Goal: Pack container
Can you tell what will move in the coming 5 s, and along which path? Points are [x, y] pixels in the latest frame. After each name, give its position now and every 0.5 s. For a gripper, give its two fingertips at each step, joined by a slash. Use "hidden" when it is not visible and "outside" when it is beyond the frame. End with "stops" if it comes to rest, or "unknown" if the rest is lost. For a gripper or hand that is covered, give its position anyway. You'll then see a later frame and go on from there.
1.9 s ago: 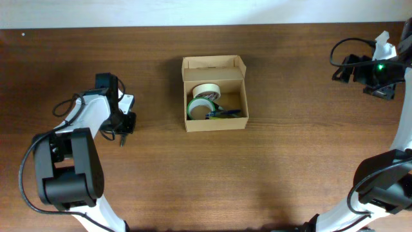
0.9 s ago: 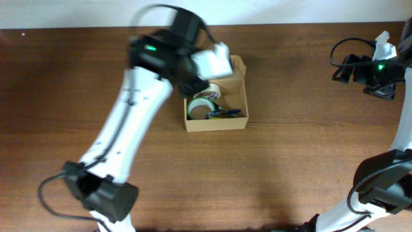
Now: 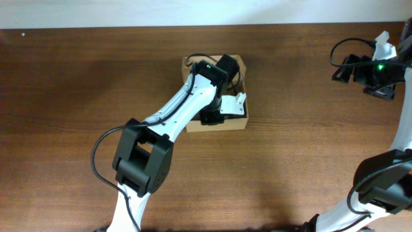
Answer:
cardboard box with lid: [215, 94] [214, 99] [214, 99] [214, 99] [214, 99] [214, 99] [213, 90] [207, 86] [212, 91] [217, 99] [217, 107]
robot's left gripper: [212, 118]/[213, 121] [206, 85]/[212, 104] [100, 43]/[124, 51] [125, 72]/[125, 72] [156, 85]/[156, 85] [180, 83]/[180, 83] [178, 66]/[178, 66] [177, 66]/[177, 66] [188, 56]/[188, 56] [196, 70]/[196, 70] [186, 80]/[186, 80]
robot's right gripper: [334, 77]/[363, 89] [334, 77]/[363, 89] [334, 68]/[362, 79] [333, 57]/[333, 57] [275, 71]/[275, 71] [248, 84]/[248, 84] [238, 74]/[238, 74] [235, 69]/[235, 69] [235, 66]/[235, 66] [245, 62]/[245, 62] [243, 86]/[243, 86]

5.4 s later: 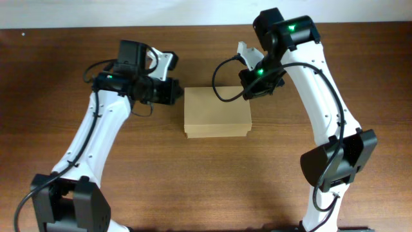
robot's left gripper: [183, 92]/[183, 92] [193, 102]/[193, 102] [194, 113]/[194, 113] [164, 75]/[165, 75] [97, 53]/[111, 55] [78, 116]/[103, 117] [79, 131]/[120, 132] stops
robot's right gripper: [246, 98]/[246, 98] [248, 111]/[248, 111] [248, 118]/[248, 118] [262, 70]/[262, 70] [319, 57]/[320, 57] [340, 102]/[357, 103] [321, 98]/[361, 99] [306, 95]/[343, 95] [313, 92]/[352, 91] [322, 104]/[366, 101] [300, 151]/[336, 149]

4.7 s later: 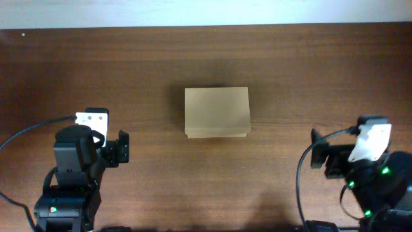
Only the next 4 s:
robot's left gripper: [79, 131]/[120, 132] [79, 131]/[120, 132] [79, 131]/[120, 132] [79, 131]/[120, 132] [79, 131]/[120, 132] [71, 123]/[117, 122] [100, 138]/[138, 141] [106, 141]/[142, 144] [106, 141]/[142, 144]
robot's right gripper: [312, 133]/[353, 130] [292, 160]/[326, 157] [285, 168]/[316, 165] stops

